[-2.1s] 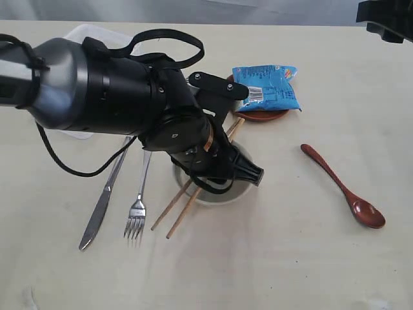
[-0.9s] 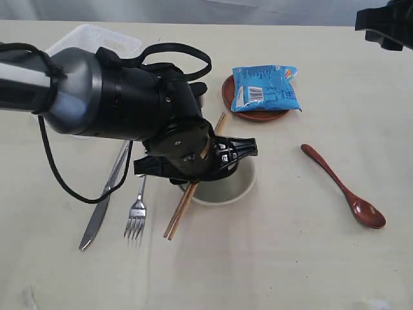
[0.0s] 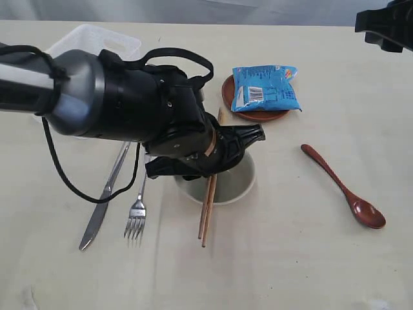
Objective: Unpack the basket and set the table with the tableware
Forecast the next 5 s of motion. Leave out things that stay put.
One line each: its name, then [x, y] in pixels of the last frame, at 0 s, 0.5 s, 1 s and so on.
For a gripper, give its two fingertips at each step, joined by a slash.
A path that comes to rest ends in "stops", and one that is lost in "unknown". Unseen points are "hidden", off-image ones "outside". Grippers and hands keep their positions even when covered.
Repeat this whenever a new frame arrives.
red-brown wooden spoon: [347, 192] [347, 192] [347, 192] [347, 192] [347, 192] [347, 192] [347, 192] [326, 194] [286, 197] [279, 197] [279, 197]
robot's left gripper: [206, 169]/[229, 161] [195, 166]/[228, 155] [191, 148]/[241, 141] [165, 109]/[214, 133] [133, 99]/[139, 104] [116, 72]/[116, 72] [117, 71]/[117, 71] [117, 71]/[117, 71] [117, 71]/[117, 71] [117, 71]/[117, 71] [112, 73]/[112, 73]
robot's right gripper: [366, 35]/[397, 35] [366, 40]/[396, 40] [366, 40]/[396, 40] [364, 62]/[394, 60] [333, 127]/[358, 120] [324, 171]/[345, 161] [326, 174]/[338, 169] [322, 175]/[328, 173] [271, 177]/[277, 178] [264, 176]/[280, 178] [283, 145]/[307, 148]

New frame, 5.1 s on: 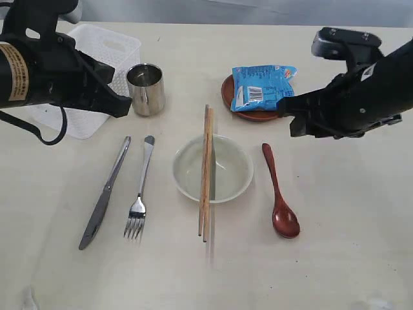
robot's left gripper: [111, 74]/[111, 74] [111, 74]/[111, 74] [111, 74]/[111, 74] [111, 74]/[111, 74] [111, 74]/[111, 74] [111, 74]/[111, 74] [111, 74]/[111, 74] [107, 66]/[107, 66] outside outside outside
robot's right gripper: [292, 130]/[316, 130] [361, 59]/[362, 59] outside outside outside outside outside stops

